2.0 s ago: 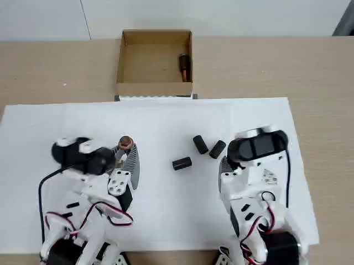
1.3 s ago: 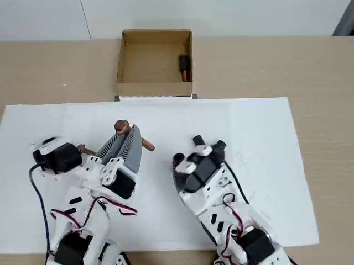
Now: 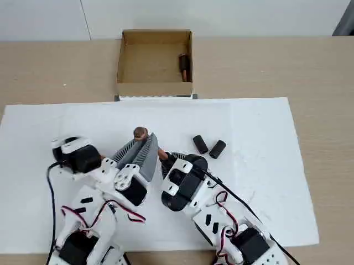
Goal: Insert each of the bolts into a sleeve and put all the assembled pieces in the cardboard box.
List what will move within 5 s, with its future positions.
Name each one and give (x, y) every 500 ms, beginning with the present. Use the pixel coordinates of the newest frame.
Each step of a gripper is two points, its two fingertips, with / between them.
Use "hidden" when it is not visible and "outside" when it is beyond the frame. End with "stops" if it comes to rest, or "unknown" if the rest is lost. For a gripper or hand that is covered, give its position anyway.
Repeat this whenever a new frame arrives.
copper-colored bolt: (153, 146) (159, 154) (164, 157) hidden hidden (194, 153) hidden hidden hidden hidden hidden
black sleeve: (168, 161) hidden (165, 158) (167, 159) hidden hidden hidden (176, 61) hidden hidden hidden
left gripper: (139, 137)/(153, 133) (148, 148)/(163, 145) (154, 152)/(171, 154) (151, 145)/(171, 150) (127, 137)/(140, 139) (106, 134)/(112, 134) (107, 138)/(114, 138) (108, 142)/(115, 142) stops
right gripper: (163, 165)/(174, 154) (163, 164)/(174, 154) (163, 164)/(173, 154) (163, 164)/(174, 154) (176, 161)/(188, 152) (186, 144)/(198, 137) (179, 112)/(192, 105) (173, 79)/(185, 73) (170, 67)/(182, 61) (169, 69)/(182, 63) (167, 71)/(182, 64)

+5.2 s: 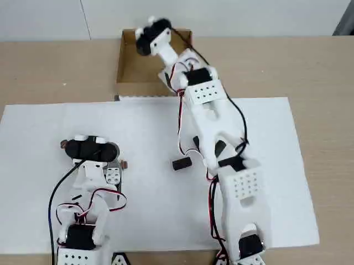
left gripper: (108, 144)/(116, 144) (108, 144)/(116, 144) (108, 144)/(116, 144) (108, 144)/(116, 144) (108, 144)/(116, 144) (108, 144)/(116, 144) (108, 144)/(116, 144) (108, 144)/(116, 144) (105, 143)/(112, 143) (89, 143)/(96, 142) (83, 139)/(91, 137)
right gripper: (167, 71)/(182, 65) (168, 91)/(185, 84) (169, 111)/(187, 103) (179, 140)/(202, 130) (186, 148)/(208, 138) (190, 151)/(208, 142) (193, 152)/(207, 144) (193, 146)/(205, 140) (205, 147)/(217, 142) (235, 146)/(248, 144) (252, 147)/(265, 147)

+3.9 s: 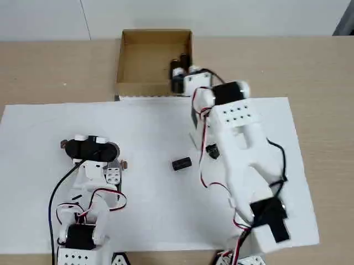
copper-colored bolt: (73, 156) hidden hidden hidden (73, 156) (73, 156) (73, 156) (73, 156) (75, 153) (80, 146) (86, 139)
left gripper: (108, 144)/(116, 144) (92, 143)/(99, 142) (83, 140)/(91, 139) (71, 141)/(83, 136) (61, 146)/(77, 137) (60, 153)/(79, 141) (61, 155)/(76, 147) (64, 154)/(74, 148) (68, 150)/(76, 146) (74, 141)/(82, 138) (80, 133)/(89, 131)
right gripper: (199, 147)/(211, 142) (229, 146)/(242, 144) (250, 146)/(264, 146) (256, 147)/(269, 149) (257, 148)/(271, 150) (256, 149)/(269, 150) (256, 149)/(269, 150) (256, 149)/(269, 150) (255, 148)/(269, 149) (254, 146)/(268, 147) (253, 144)/(268, 145)

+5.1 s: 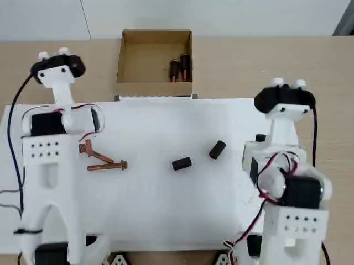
copper-colored bolt: (87, 138) (91, 136) (96, 139) (109, 141) (132, 137) (154, 143) (155, 146) (158, 151) (160, 157) (162, 158) (164, 160)
black sleeve: (261, 141) (258, 151) (237, 156) (206, 153) (180, 155) (170, 161) (170, 161) hidden hidden (162, 159) hidden
left gripper: (81, 131)/(90, 129) (86, 131)/(96, 130) (91, 134)/(103, 132) (101, 133)/(112, 127) (119, 130)/(132, 125) (140, 133)/(154, 130) (142, 136)/(156, 133) (146, 144)/(160, 141) (149, 151)/(164, 150) (151, 154)/(168, 155) (148, 149)/(171, 153)
right gripper: (253, 144)/(268, 145) (250, 152)/(265, 154) (230, 158)/(245, 157) (199, 156)/(213, 151) (173, 158)/(187, 151) (164, 165)/(176, 155) (163, 165)/(175, 155) (162, 165)/(173, 155) stops

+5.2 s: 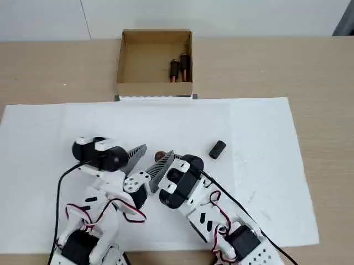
copper-colored bolt: (165, 162) (181, 156) (204, 148) (208, 149) hidden hidden hidden (164, 76) stops
black sleeve: hidden (169, 160) hidden hidden (199, 110) (179, 76) (166, 61) (161, 75) stops
left gripper: (145, 145)/(173, 151) (127, 140)/(141, 142) (108, 142)/(115, 143) (111, 144)/(118, 144) stops
right gripper: (161, 166)/(173, 155) (175, 160)/(188, 151) (198, 153)/(212, 147) (200, 147)/(213, 141) (192, 112)/(205, 108) (174, 80)/(187, 75) (163, 63)/(175, 56) (160, 70)/(175, 59) (166, 71)/(182, 63) (183, 84)/(201, 79) (191, 106)/(211, 105)

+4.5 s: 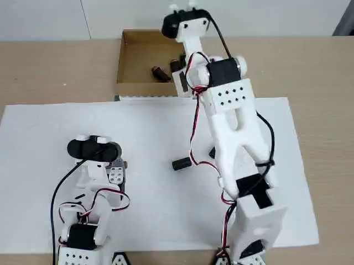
black sleeve: (217, 150) (217, 150) (217, 150) (217, 149) (217, 149) hidden hidden hidden hidden (233, 155) (233, 159)
left gripper: (111, 144)/(118, 144) (111, 144)/(118, 144) (111, 144)/(118, 144) (111, 144)/(118, 144) (111, 144)/(118, 144) (111, 144)/(118, 144) (111, 144)/(118, 144) (98, 143)/(106, 144) (90, 141)/(100, 140) (90, 141)/(102, 135) (87, 149)/(98, 138)
right gripper: (183, 84)/(201, 79) (191, 106)/(211, 105) (199, 127)/(222, 131) (205, 141)/(227, 148) (207, 144)/(224, 151) (212, 139)/(226, 145) (218, 128)/(231, 133) (223, 130)/(235, 134) (226, 147)/(239, 151) (226, 155)/(240, 159) (225, 160)/(240, 164)

